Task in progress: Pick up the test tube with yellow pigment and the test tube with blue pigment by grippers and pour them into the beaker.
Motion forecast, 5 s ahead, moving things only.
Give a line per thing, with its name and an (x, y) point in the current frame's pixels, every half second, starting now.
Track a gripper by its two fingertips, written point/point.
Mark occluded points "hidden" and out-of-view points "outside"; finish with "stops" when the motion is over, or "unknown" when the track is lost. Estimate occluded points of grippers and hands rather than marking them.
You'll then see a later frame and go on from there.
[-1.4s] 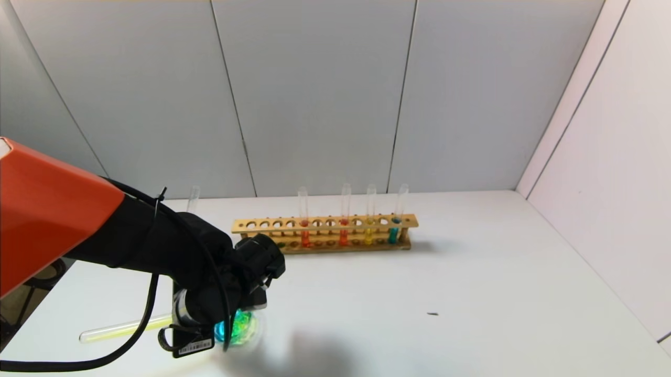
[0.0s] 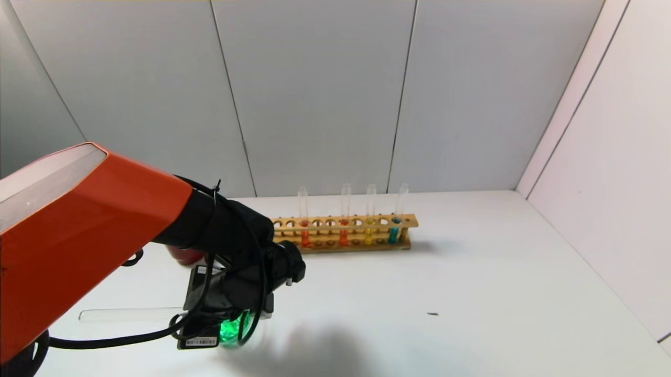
test tube with yellow pigment: (159, 314) (165, 312) (171, 310) (175, 309) (156, 320) (164, 289) (141, 249) (149, 213) (162, 187) (174, 178) (177, 192)
robot's left gripper: (188, 310)/(187, 320) (188, 310)/(187, 320) (188, 310)/(186, 320) (206, 300)/(207, 310) (193, 298)/(197, 306) (188, 263)/(196, 268) (154, 227)/(164, 230) (156, 189)/(166, 191) (166, 164)/(174, 165) (179, 159)/(187, 160) (180, 169)/(188, 170)

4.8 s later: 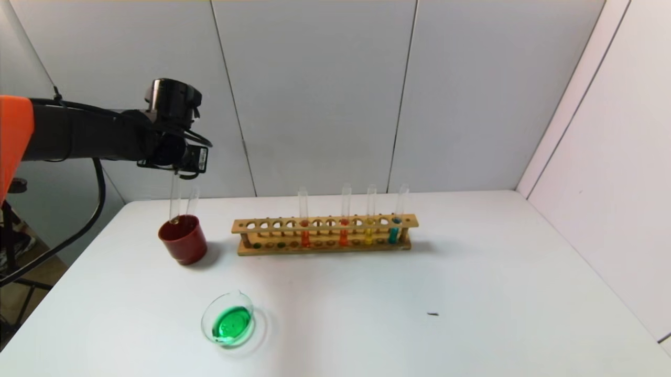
test tube with yellow pigment: (176, 182) (179, 208) (179, 219) stops
robot's left gripper: (179, 161)/(187, 162) (181, 181)/(188, 182) (173, 188)/(184, 189) (153, 186)/(197, 190) (116, 170)/(177, 174) outside/(75, 171) outside outside outside outside outside

